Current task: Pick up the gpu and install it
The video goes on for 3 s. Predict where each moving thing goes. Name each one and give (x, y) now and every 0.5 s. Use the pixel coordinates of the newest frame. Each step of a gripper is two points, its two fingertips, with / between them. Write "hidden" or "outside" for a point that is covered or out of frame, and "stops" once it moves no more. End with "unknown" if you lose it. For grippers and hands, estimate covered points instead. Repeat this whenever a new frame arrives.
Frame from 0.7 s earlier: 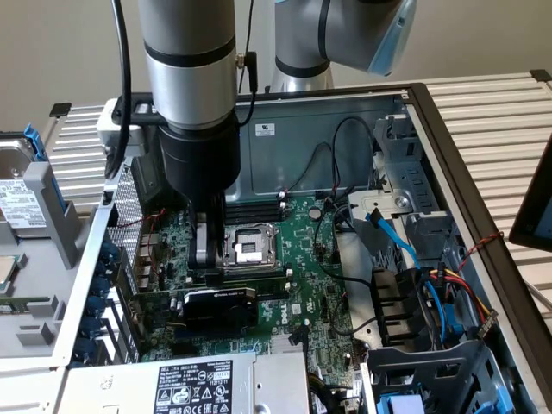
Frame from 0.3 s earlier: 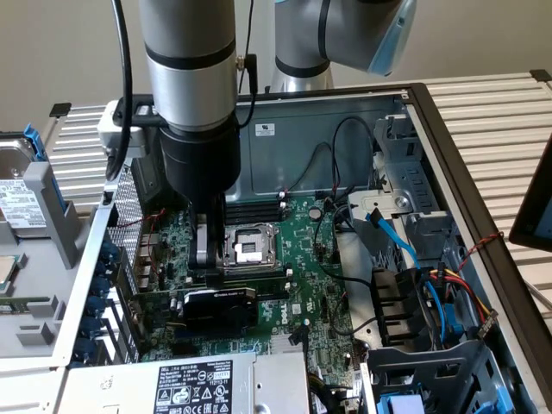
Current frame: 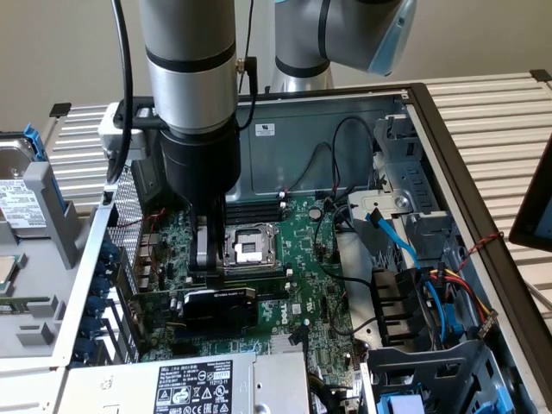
gripper: (232, 299)/(232, 299) (232, 301)/(232, 301) (232, 303)/(232, 304) (231, 306)/(231, 306) (230, 306)/(230, 307) (227, 301)/(227, 302) (220, 282)/(220, 282)

